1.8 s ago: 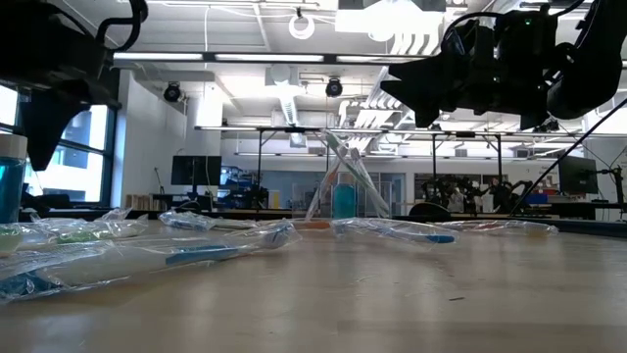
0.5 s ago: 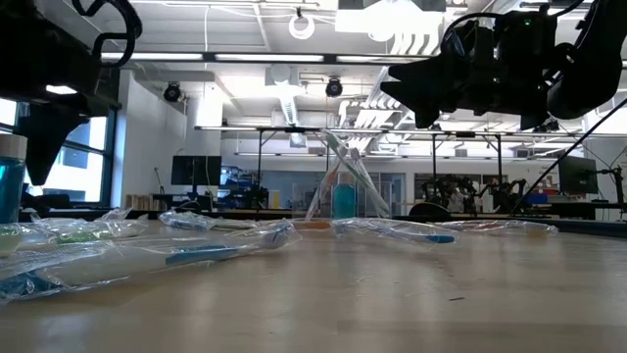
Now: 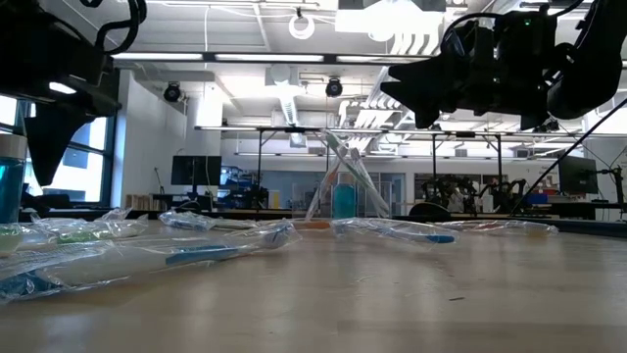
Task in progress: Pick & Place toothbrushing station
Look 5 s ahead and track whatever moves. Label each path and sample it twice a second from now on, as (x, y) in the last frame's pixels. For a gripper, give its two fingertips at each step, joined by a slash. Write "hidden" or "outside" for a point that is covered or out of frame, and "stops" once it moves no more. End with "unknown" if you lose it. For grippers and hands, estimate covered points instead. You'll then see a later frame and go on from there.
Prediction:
small blue mouthwash bottle: (9, 180) (9, 180) (9, 180) (12, 180) (17, 176) (106, 88) (201, 81) (255, 108) (305, 110) (317, 137) (323, 136)
robot's left gripper: (46, 180)/outside (48, 180)/outside (43, 179)/outside (26, 180)/outside (39, 167)/(10, 166) (125, 85)/(107, 81) (209, 80)/(199, 78) (257, 107)/(250, 108) (305, 107)/(299, 108) (316, 134)/(310, 135) (325, 129)/(316, 133)
robot's right gripper: (388, 73)/(380, 87) (388, 75)/(380, 89) (388, 75)/(380, 89) (388, 75)/(380, 89) (388, 75)/(380, 89) (388, 75)/(380, 89) (398, 61)/(385, 78) (409, 46)/(390, 65) (439, 14)/(410, 38) outside/(431, 13) outside/(430, 10)

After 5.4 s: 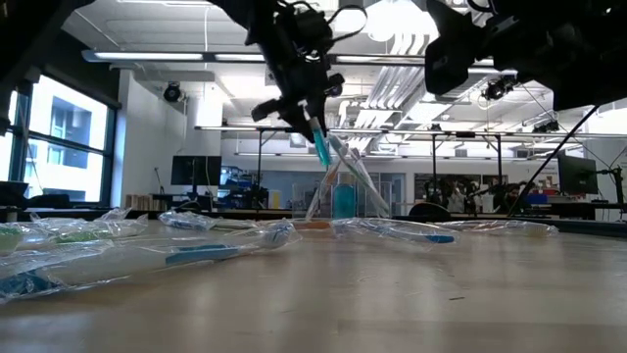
small blue mouthwash bottle: (319, 142) (323, 160) (326, 163) (324, 167) (324, 172) (323, 173) (327, 187) (329, 196) stops
robot's left gripper: (323, 140)/(314, 144) (325, 154)/(315, 159) (327, 157)/(317, 161) (326, 163)/(316, 167) (326, 166)/(316, 170) (326, 167)/(314, 171) (332, 161)/(316, 168) (322, 118)/(308, 125) (262, 64)/(246, 48) (229, 92)/(216, 77) (162, 152)/(145, 142)
robot's right gripper: outside/(432, 3) outside/(432, 1) outside/(432, 3) outside/(432, 3) outside/(432, 3) outside/(432, 4) outside/(431, 4) outside/(433, 5) (397, 68)/(385, 77) (410, 100)/(407, 106) (418, 93)/(411, 99)

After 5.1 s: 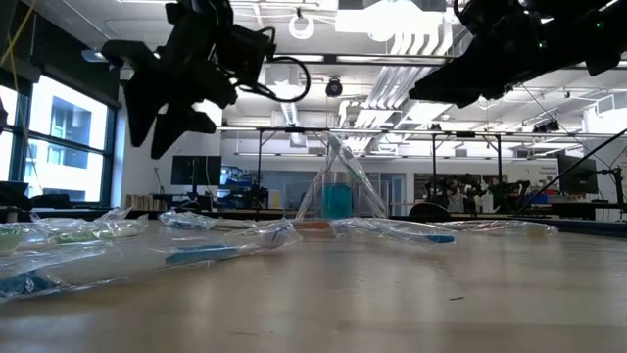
wrapped purple toothbrush: (82, 225) (82, 225) (82, 225) (82, 225) (82, 225) (82, 225) (85, 225) (108, 205) (197, 139) (281, 91) (289, 109)
robot's left gripper: (152, 157)/(134, 146) (139, 156)/(140, 151) (77, 168)/(85, 175) (81, 194)/(93, 202) (91, 214)/(105, 221) (74, 223)/(88, 231) (81, 227)/(82, 228) (113, 207)/(113, 207) (220, 125)/(221, 125) (293, 79)/(293, 79) (294, 97)/(294, 97)

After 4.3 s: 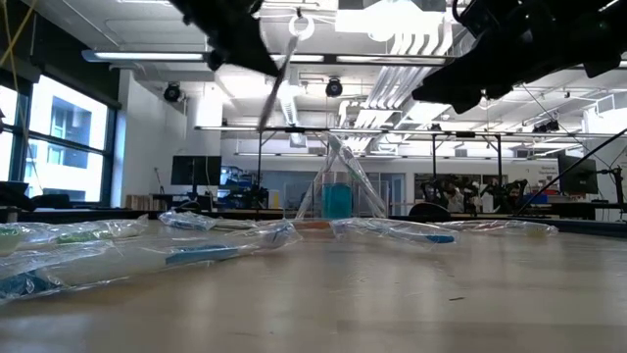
wrapped purple toothbrush: (277, 83) (285, 101) (294, 119) (302, 137) (299, 156) (297, 169) (300, 171) (307, 173) stops
robot's left gripper: (281, 76)/(281, 76) (297, 89)/(297, 89) (301, 116)/(301, 116) (299, 132)/(299, 132) (299, 152)/(299, 152) (295, 160)/(295, 160) (295, 161)/(296, 160) (294, 162)/(299, 159) (289, 138)/(295, 133) (286, 137)/(291, 131) (278, 149)/(282, 143)
robot's right gripper: (423, 84)/(413, 95) (428, 89)/(417, 103) (407, 80)/(397, 93) (406, 85)/(396, 98) (406, 84)/(396, 97) (406, 84)/(395, 97) (406, 84)/(395, 97) (406, 84)/(395, 97) (413, 128)/(405, 133) (423, 147)/(428, 153) (407, 115)/(407, 126)

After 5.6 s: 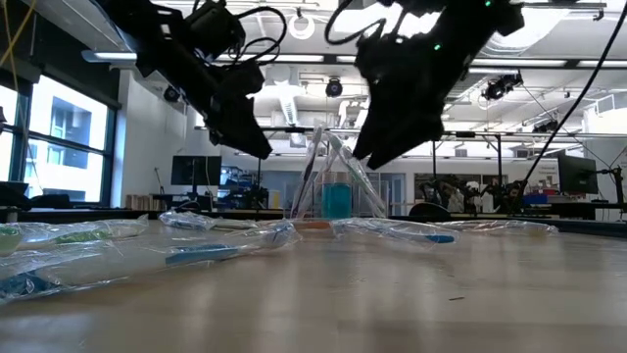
wrapped blue toothbrush: (396, 232) (396, 232) (395, 232) (416, 203) (443, 167) (465, 116) (500, 90) (468, 90) (431, 82) (391, 93) (370, 118)
robot's right gripper: (359, 157)/(372, 167) (348, 203)/(365, 207) (346, 236)/(365, 235) (354, 235)/(361, 234) (373, 224)/(373, 223) (407, 112)/(407, 112) (450, 84)/(451, 84) (446, 55)/(446, 56) (425, 33)/(425, 34) (392, 75)/(392, 76) (364, 83)/(364, 84)

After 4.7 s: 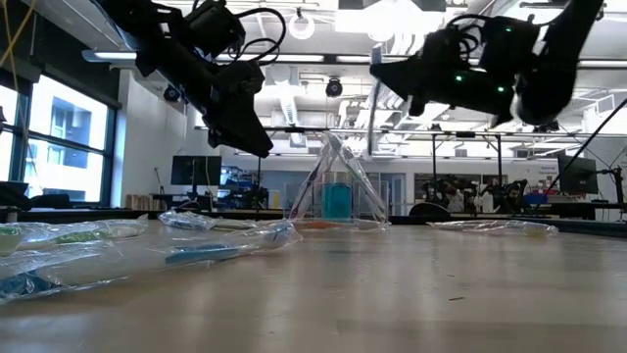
wrapped blue toothbrush: (373, 102) (368, 128) (371, 147) (373, 165) (377, 174) (378, 175) (378, 175) (378, 176) (377, 176) (367, 177) (367, 177)
robot's left gripper: (267, 154)/(271, 147) (261, 159)/(265, 153) (266, 155)/(270, 149) (266, 155)/(270, 148) (267, 154)/(271, 148) (264, 157)/(268, 150) (265, 156)/(269, 149) (267, 154)/(272, 146) (293, 149)/(296, 140) (296, 147)/(299, 143) (291, 180)/(289, 187)
robot's right gripper: (370, 69)/(370, 70) (362, 94)/(362, 95) (361, 112)/(362, 113) (362, 133)/(363, 133) (364, 148)/(365, 149) (360, 145)/(368, 152) (358, 140)/(369, 152) (364, 101)/(371, 117) (376, 48)/(375, 69) (374, 53)/(377, 73) (383, 5)/(375, 32)

